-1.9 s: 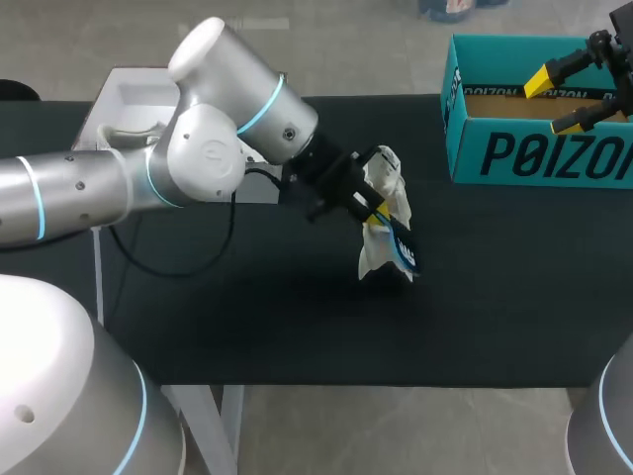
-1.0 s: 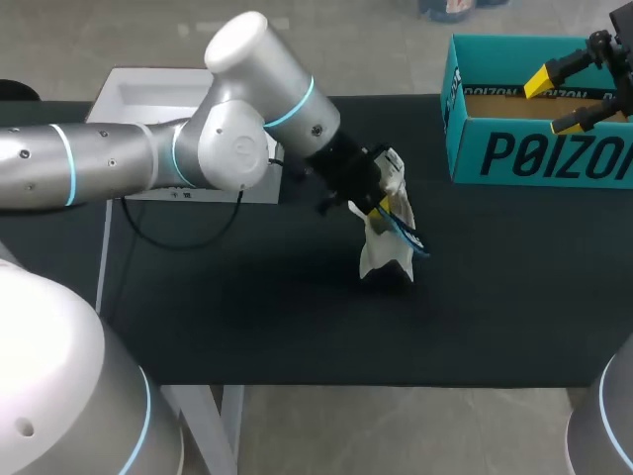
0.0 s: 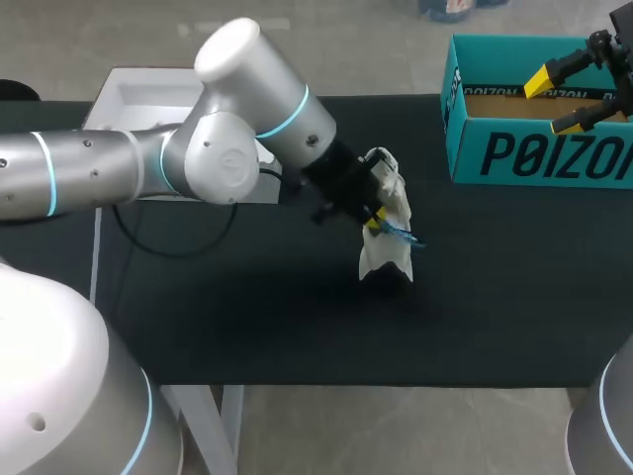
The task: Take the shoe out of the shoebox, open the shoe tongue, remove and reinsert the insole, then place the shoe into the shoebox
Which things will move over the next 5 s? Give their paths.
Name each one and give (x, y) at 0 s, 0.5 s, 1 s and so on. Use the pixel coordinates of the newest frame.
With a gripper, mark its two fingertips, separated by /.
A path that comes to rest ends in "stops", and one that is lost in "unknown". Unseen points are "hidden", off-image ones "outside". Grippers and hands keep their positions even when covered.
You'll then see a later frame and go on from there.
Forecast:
robot's left gripper: (381, 224)/(379, 226) (385, 212)/(383, 214) (392, 209)/(391, 211) (394, 210)/(393, 212) (390, 217)/(388, 219) (386, 214)/(385, 216) (387, 208)/(383, 214) (396, 214)/(388, 225) (384, 215)/(383, 217) (402, 208)/(392, 223) (385, 217)/(384, 219)

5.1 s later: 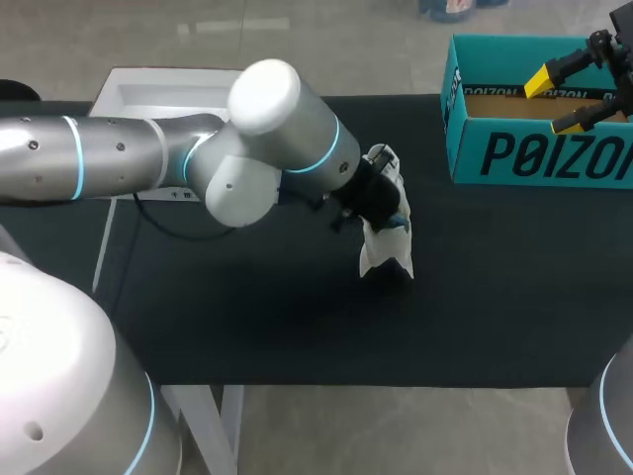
robot's left gripper: (385, 214)/(384, 216) (396, 210)/(386, 223) (385, 228)/(384, 230) (400, 220)/(389, 233) (384, 217)/(377, 227) (383, 233)/(383, 233) (386, 215)/(375, 223) (385, 227)/(385, 227) (391, 243)/(391, 243) (379, 229)/(379, 229) (387, 232)/(387, 232)

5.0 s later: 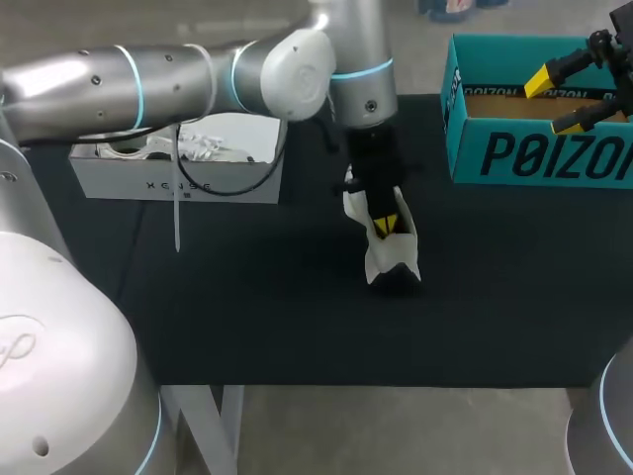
robot's left gripper: (387, 232)/(387, 232) (389, 247)/(389, 247) (393, 259)/(393, 259) (392, 257)/(392, 257) (383, 242)/(383, 242) (381, 228)/(381, 228) (383, 210)/(380, 211) (406, 205)/(370, 213) (406, 198)/(361, 206) (401, 187)/(357, 198) (384, 151)/(341, 166)

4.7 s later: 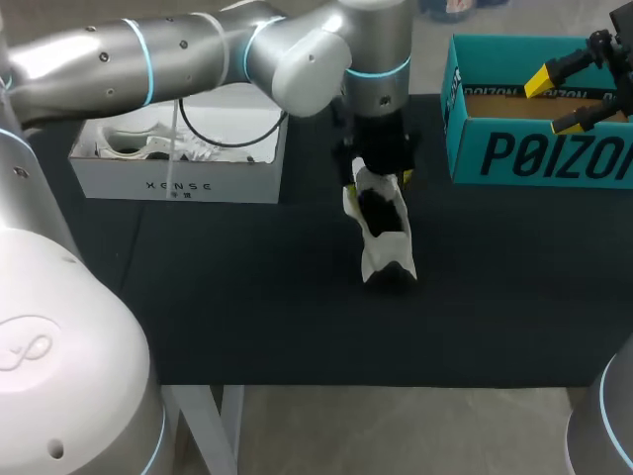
robot's left gripper: (399, 180)/(355, 191) (379, 141)/(342, 156) (374, 166)/(368, 169) (372, 197)/(372, 197) (372, 178)/(372, 178) (378, 179)/(378, 179) (379, 202)/(379, 202) (387, 230)/(387, 231) (398, 225)/(397, 256) (393, 253)/(394, 294) (390, 272)/(390, 288)

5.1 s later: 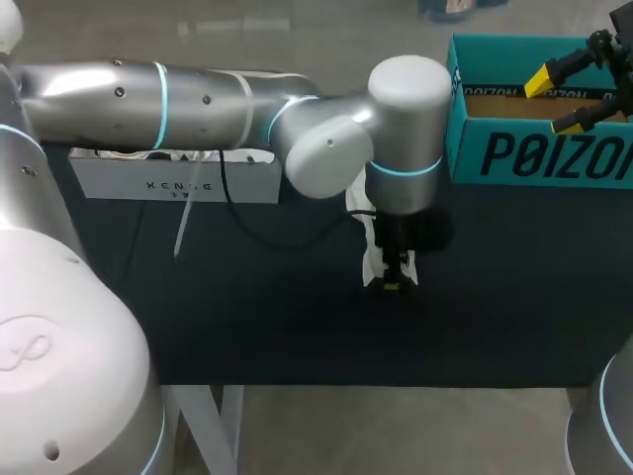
white sneaker with black logo: (383, 226) (375, 206) (376, 167) (354, 156) (335, 169) (301, 163) (260, 122) (222, 84) (211, 72) (189, 65) (181, 66)
robot's left gripper: (391, 278)/(392, 288) (359, 255)/(355, 260) (330, 208)/(323, 212) (282, 183)/(272, 183) (240, 167)/(231, 164) (213, 137)/(206, 131) (190, 107)/(182, 103) (146, 65)/(138, 61) (136, 59)/(129, 55) (114, 50)/(106, 47) (108, 43)/(101, 40)

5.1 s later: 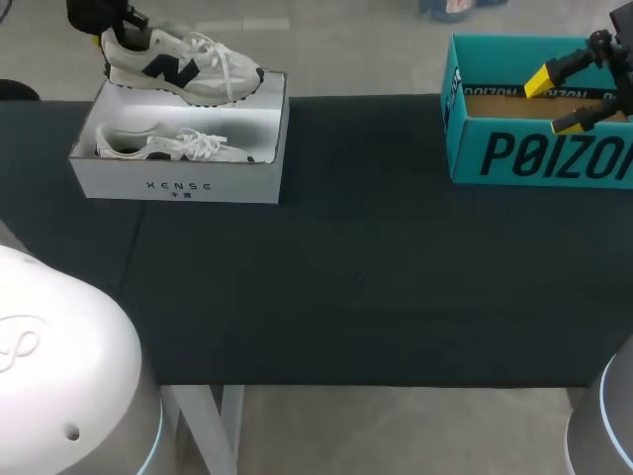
white sneaker with black logo: (180, 66) (192, 96) (191, 112) (193, 121) stops
robot's left gripper: (110, 47)/(102, 44) (124, 76)/(117, 73) (126, 100)/(119, 97) (127, 114)/(120, 110) (140, 93)/(103, 82) (138, 62)/(95, 51) (124, 60)/(79, 48) (117, 89)/(67, 83) (119, 105)/(70, 100) (121, 118)/(74, 113) (126, 137)/(82, 132)

